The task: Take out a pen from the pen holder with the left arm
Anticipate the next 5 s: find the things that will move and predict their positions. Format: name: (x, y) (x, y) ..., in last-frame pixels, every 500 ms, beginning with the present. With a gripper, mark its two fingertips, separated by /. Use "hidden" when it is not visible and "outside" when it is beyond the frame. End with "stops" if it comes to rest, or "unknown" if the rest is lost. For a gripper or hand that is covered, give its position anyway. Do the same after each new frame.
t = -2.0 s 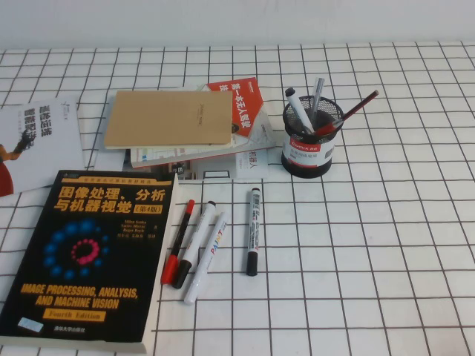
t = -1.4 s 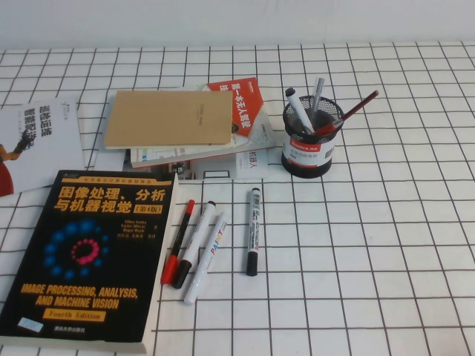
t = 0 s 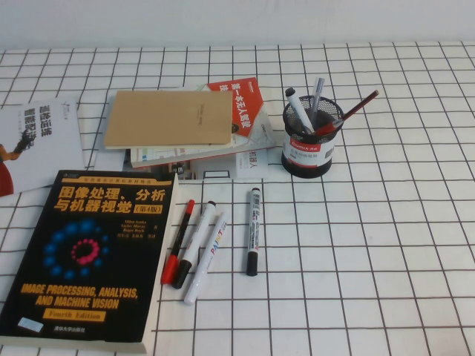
white marker with black cap: (304, 120) (304, 120) (304, 120) (304, 120) (304, 120) (304, 120) (304, 120) (305, 120) (305, 121) (305, 112) (305, 88)
black robot gripper: outside outside outside outside (68, 207)/(68, 156) (154, 155)/(165, 122) (248, 121)/(265, 107) (264, 115)/(279, 102) (281, 109)/(293, 97) (292, 98)/(303, 83) (295, 77)/(306, 55)

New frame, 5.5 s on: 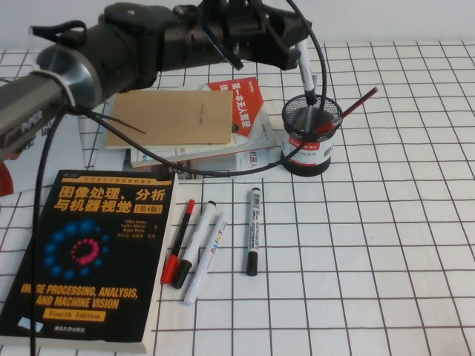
white marker with black cap: (305, 65) (214, 112) (189, 170) (209, 234) (205, 246) (213, 247) stops
white paint marker: (207, 257) (207, 257) (213, 259) (224, 261) (229, 262) stops
black robot gripper: (298, 57)/(309, 27) (235, 81)/(242, 69) (214, 127)/(222, 111) (221, 188)/(231, 154) (226, 202)/(234, 166) (227, 186)/(235, 152) (215, 125)/(224, 96) (205, 134)/(211, 110) (156, 227)/(166, 182) (114, 273)/(122, 229) (96, 273)/(92, 254)

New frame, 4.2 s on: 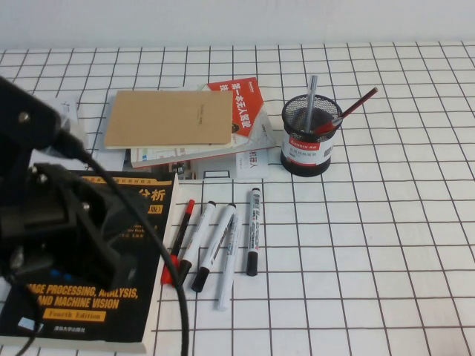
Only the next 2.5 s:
black robot gripper: (125, 273)/(140, 214) (107, 273)/(110, 239) (89, 273)/(80, 264) outside outside outside

